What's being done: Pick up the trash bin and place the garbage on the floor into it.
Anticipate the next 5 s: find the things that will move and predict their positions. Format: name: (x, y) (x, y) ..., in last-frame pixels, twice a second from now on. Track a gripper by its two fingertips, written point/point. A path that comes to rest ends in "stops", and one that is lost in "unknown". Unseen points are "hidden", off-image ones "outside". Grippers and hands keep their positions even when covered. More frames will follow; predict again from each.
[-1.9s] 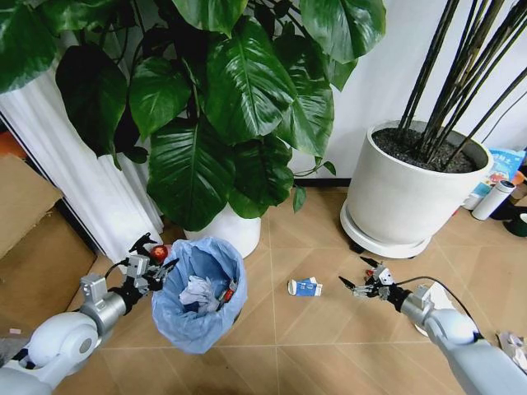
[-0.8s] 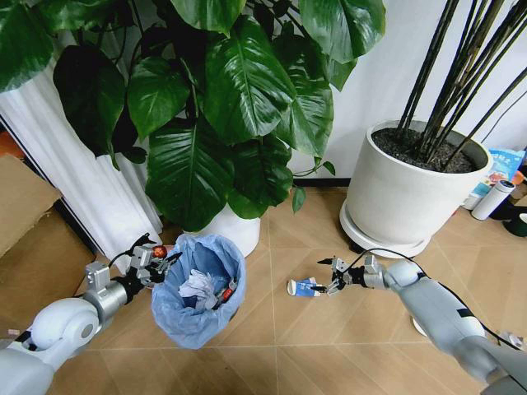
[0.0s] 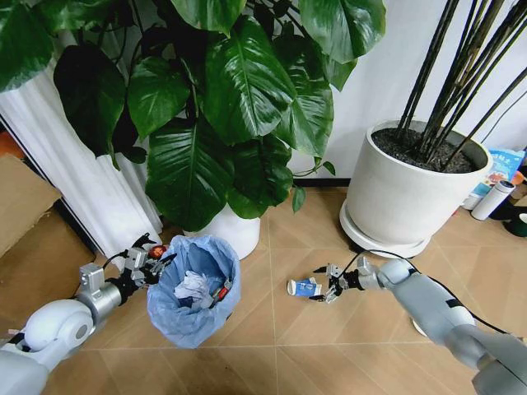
trash bin with blue liner: (194, 290) (194, 289) (195, 286) (197, 286) (198, 287) (203, 292) (225, 296) (246, 289) (252, 284) (254, 283) (240, 286)
blue and white paper cup: (305, 287) (305, 287) (305, 287) (308, 287) (311, 287) (317, 265) (309, 237) (281, 235) (260, 259) (247, 290) (233, 293)
robot's left gripper: (174, 256)/(174, 256) (174, 254)/(175, 254) (175, 252)/(175, 252) (175, 250)/(175, 250) (177, 249)/(177, 249) (184, 257)/(185, 257) (211, 260)/(212, 260) (228, 253)/(228, 253) (237, 249)/(237, 249) (235, 248)/(235, 248) (217, 252)/(217, 252)
robot's right gripper: (314, 274)/(311, 297) (300, 277)/(297, 299) (307, 277)/(303, 296) (306, 287)/(304, 295) (308, 290)/(308, 290) (321, 267)/(321, 267) (317, 238)/(317, 238) (287, 238)/(287, 238) (268, 252)/(268, 256) (269, 244)/(269, 264) (333, 235)/(327, 259)

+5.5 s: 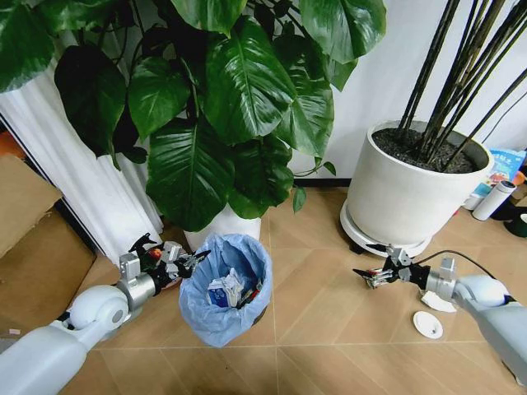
trash bin with blue liner: (226, 289) (226, 287) (226, 286) (225, 286) (223, 284) (223, 283) (223, 282) (223, 281) (225, 281) (227, 288) (238, 291)
blue and white paper cup: (218, 295) (218, 294) (217, 293) (217, 293) (215, 292) (215, 291) (216, 289) (216, 289) (217, 289) (220, 295) (231, 299)
white round cup lid: (427, 324) (427, 324) (427, 324) (427, 324) (427, 324) (426, 323) (425, 323) (422, 321) (421, 319) (409, 296) (372, 273)
robot's left gripper: (207, 252)/(207, 252) (204, 251)/(204, 251) (206, 251)/(206, 251) (206, 250)/(206, 250) (204, 249)/(204, 249) (203, 247)/(203, 247) (204, 246)/(204, 246) (203, 246)/(204, 246) (204, 246)/(204, 247) (209, 252)/(209, 252) (220, 252)/(220, 252)
robot's right gripper: (369, 247)/(358, 269) (403, 267)/(384, 283) (431, 296)/(406, 305) (437, 316)/(410, 321) (433, 318)/(406, 321) (427, 317)/(401, 318) (420, 319)/(400, 318) (411, 318)/(404, 318) (411, 322)/(411, 322) (399, 301)/(399, 302) (363, 252)/(363, 252)

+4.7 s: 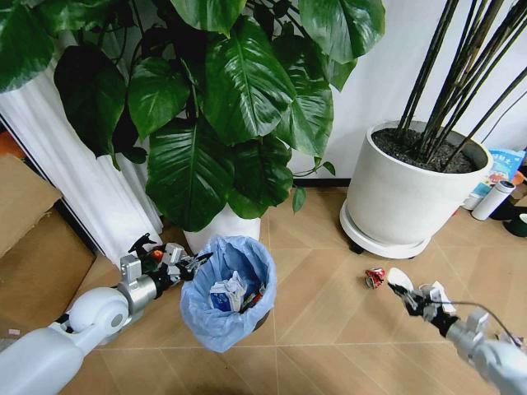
trash bin with blue liner: (228, 292) (245, 291) (263, 290) (270, 289) (272, 287) (271, 285) (270, 284) (269, 283) (269, 282) (270, 280) (265, 276)
blue and white paper cup: (221, 300) (238, 298) (254, 297) (261, 295) (263, 294) (262, 292) (260, 291) (260, 291) (260, 290) (262, 289) (258, 285)
white round cup lid: (400, 281) (353, 269) (305, 257) (282, 250) (275, 249) (279, 245) (280, 242) (277, 245) (284, 257) (290, 270) (284, 274)
robot's left gripper: (211, 255)/(212, 255) (227, 251)/(227, 251) (247, 252)/(247, 252) (255, 252)/(255, 252) (254, 250)/(254, 250) (253, 248)/(253, 249) (253, 248)/(253, 248) (251, 247)/(251, 247) (252, 246)/(252, 246) (253, 245)/(253, 245) (249, 243)/(249, 243)
robot's right gripper: (387, 279)/(387, 279) (346, 241)/(346, 241) (299, 265)/(299, 265) (276, 261)/(276, 262) (275, 252)/(276, 264) (278, 243)/(282, 270) (282, 244)/(287, 274) (278, 247)/(284, 278) (286, 258)/(297, 290) (291, 257)/(303, 289) (291, 235)/(298, 264)

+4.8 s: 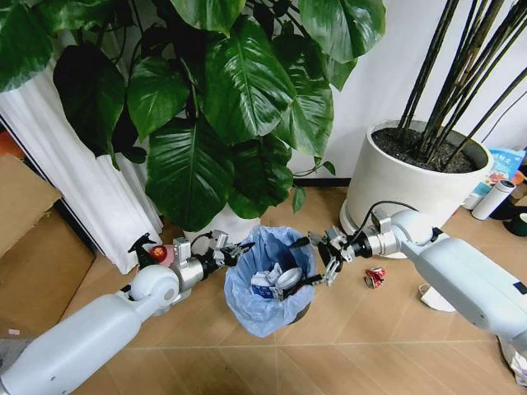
trash bin with blue liner: (270, 280) (259, 269) (249, 272) (240, 274) (231, 276) stops
blue and white paper cup: (263, 289) (252, 278) (243, 280) (234, 283) (226, 285) stops
white round cup lid: (289, 278) (278, 267) (269, 269) (260, 270) (252, 271) stops
robot's left gripper: (252, 245)/(252, 245) (240, 236)/(240, 236) (218, 238)/(218, 238) (209, 239)/(209, 240) stops
robot's right gripper: (290, 252)/(300, 283) (316, 204)/(310, 224) (375, 218)/(353, 226) (398, 257)/(373, 259) (394, 267)/(370, 265) (397, 277)/(375, 267) (391, 290)/(371, 276) (387, 292)/(369, 278) (389, 288)/(370, 273) (388, 282)/(370, 268) (385, 279)/(368, 264)

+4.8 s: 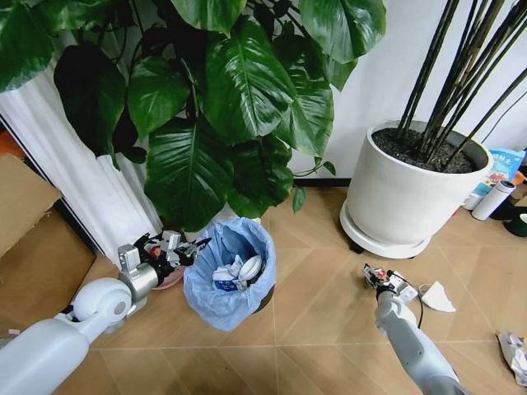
trash bin with blue liner: (230, 273) (230, 273) (231, 274) (231, 274) (231, 275) (231, 276) (243, 286) (259, 292) (270, 300) (270, 295) (248, 279)
blue and white paper cup: (225, 282) (225, 282) (226, 283) (226, 283) (226, 284) (226, 285) (236, 295) (250, 301) (261, 303) (263, 302) (243, 289)
white round cup lid: (251, 268) (252, 268) (252, 268) (252, 269) (252, 270) (252, 271) (263, 283) (278, 291) (290, 294) (290, 292) (269, 275)
crushed red soda can: (375, 278) (375, 278) (375, 278) (375, 275) (374, 266) (373, 258) (336, 235) (301, 232) (273, 243) (259, 288) (238, 274)
robot's left gripper: (209, 240)/(209, 240) (209, 240)/(209, 240) (210, 241)/(210, 241) (210, 240)/(210, 240) (210, 239)/(211, 239) (210, 242)/(210, 242) (217, 253)/(217, 254) (240, 254)/(240, 254) (253, 254)/(253, 254) (253, 252)/(253, 253) (238, 245)/(238, 245)
robot's right gripper: (385, 280)/(368, 265) (384, 281)/(368, 264) (381, 281)/(368, 267) (378, 277)/(373, 271) (378, 281)/(373, 275) (372, 258)/(365, 255) (338, 221)/(333, 227) (295, 233)/(294, 243) (268, 246)/(267, 256) (264, 239)/(261, 260) (292, 222)/(285, 248)

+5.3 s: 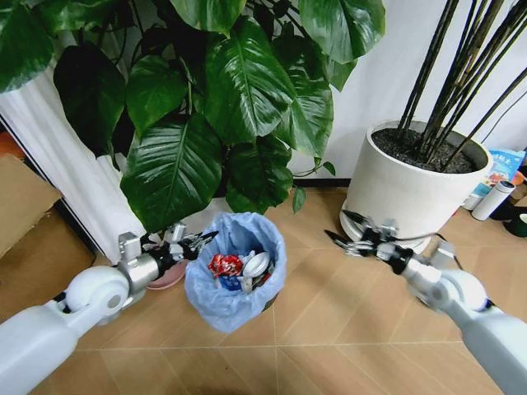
trash bin with blue liner: (236, 270) (229, 285) (232, 286) (234, 287) (235, 287) (236, 287) (236, 287) (237, 287) (238, 286) (238, 285) (240, 281)
blue and white paper cup: (231, 281) (224, 295) (227, 296) (229, 297) (230, 297) (231, 297) (232, 297) (233, 297) (233, 296) (234, 295) (236, 291)
white round cup lid: (257, 265) (250, 278) (253, 280) (255, 281) (256, 280) (257, 280) (258, 280) (259, 280) (259, 279) (259, 278) (261, 276)
crushed red soda can: (226, 265) (219, 277) (222, 279) (224, 280) (225, 280) (226, 280) (227, 280) (227, 280) (228, 279) (229, 278) (230, 275)
robot's left gripper: (216, 234)/(216, 234) (210, 245)/(211, 245) (213, 249)/(213, 249) (215, 248)/(215, 248) (215, 249)/(215, 249) (216, 248)/(216, 248) (216, 248)/(216, 248) (217, 249)/(217, 249) (220, 249)/(220, 249) (219, 247)/(219, 247) (220, 244)/(220, 244)
robot's right gripper: (340, 212)/(327, 231) (408, 241)/(386, 252) (433, 283)/(407, 290) (428, 296)/(402, 300) (426, 295)/(401, 299) (427, 294)/(402, 298) (427, 293)/(402, 297) (427, 291)/(402, 296) (403, 295)/(380, 305) (397, 292)/(376, 302) (392, 292)/(370, 300)

